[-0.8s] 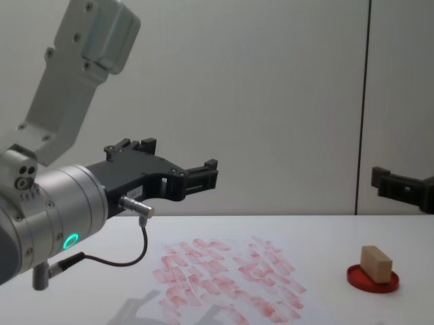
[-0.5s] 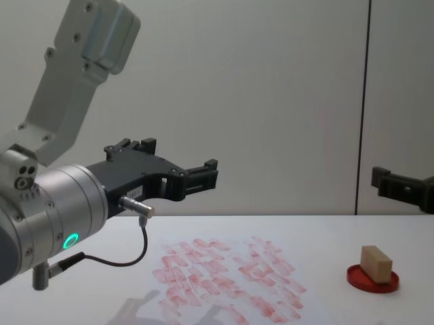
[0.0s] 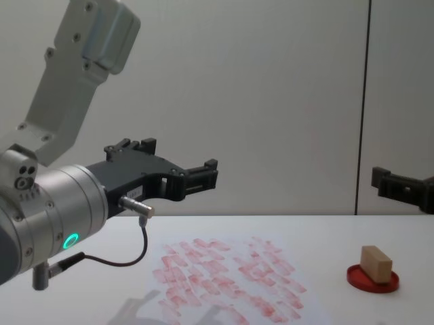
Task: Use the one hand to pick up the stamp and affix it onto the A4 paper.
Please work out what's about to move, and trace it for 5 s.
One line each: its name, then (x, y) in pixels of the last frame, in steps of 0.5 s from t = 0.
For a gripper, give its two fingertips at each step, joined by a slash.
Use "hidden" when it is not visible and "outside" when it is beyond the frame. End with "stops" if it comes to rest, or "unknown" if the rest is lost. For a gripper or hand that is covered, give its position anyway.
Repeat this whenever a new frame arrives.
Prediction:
wooden stamp block: (376, 264) (376, 264) (376, 264) (376, 264) (375, 265) (374, 267) (380, 269) (366, 240) (322, 213) (300, 238) (295, 263)
right gripper: (376, 177)/(433, 183) (373, 196)/(432, 200) (366, 218)/(425, 218) (354, 241)/(413, 239) (353, 256)/(398, 253) (363, 264)/(382, 261) (368, 267)/(387, 263) (356, 236)/(374, 234) (312, 211)/(329, 208) (290, 234)/(307, 231) (284, 259)/(301, 255)

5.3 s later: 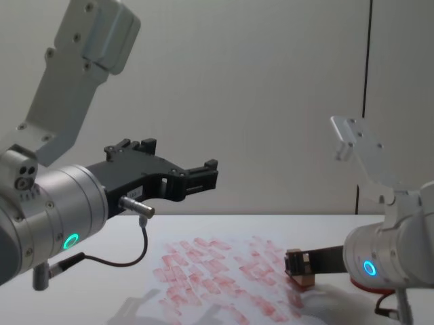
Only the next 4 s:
wooden stamp block: (299, 268) (294, 274) (286, 272) (279, 251) (293, 202) (331, 184) (367, 216) (395, 244) (391, 259)
A4 paper with red marks: (229, 281) (224, 284) (214, 283) (208, 282) (206, 281) stops
right gripper: (288, 263)/(306, 259) (283, 267)/(300, 263) (275, 266)/(293, 262) (269, 247)/(287, 243) (282, 199)/(300, 196) (319, 183)/(337, 180) (354, 215)/(373, 212) (378, 240)/(403, 238) (359, 239)/(408, 237)

